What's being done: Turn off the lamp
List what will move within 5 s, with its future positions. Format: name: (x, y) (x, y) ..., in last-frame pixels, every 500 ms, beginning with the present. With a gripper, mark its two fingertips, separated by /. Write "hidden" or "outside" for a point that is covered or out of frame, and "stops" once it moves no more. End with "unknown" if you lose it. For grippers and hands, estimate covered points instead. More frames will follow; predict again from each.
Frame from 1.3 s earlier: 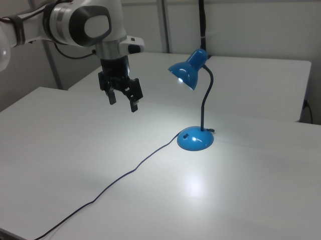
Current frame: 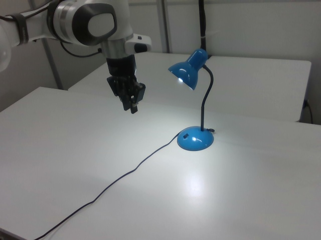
gripper: (135, 112)/(128, 109) (131, 116)/(128, 115) (147, 125)/(146, 125) (167, 127)/(167, 127) (177, 125)/(177, 125) (183, 129)/(183, 129) (185, 133)/(185, 133) (185, 135)/(185, 135) (185, 136)/(185, 136) (178, 134)/(178, 134) (137, 128)/(135, 126)

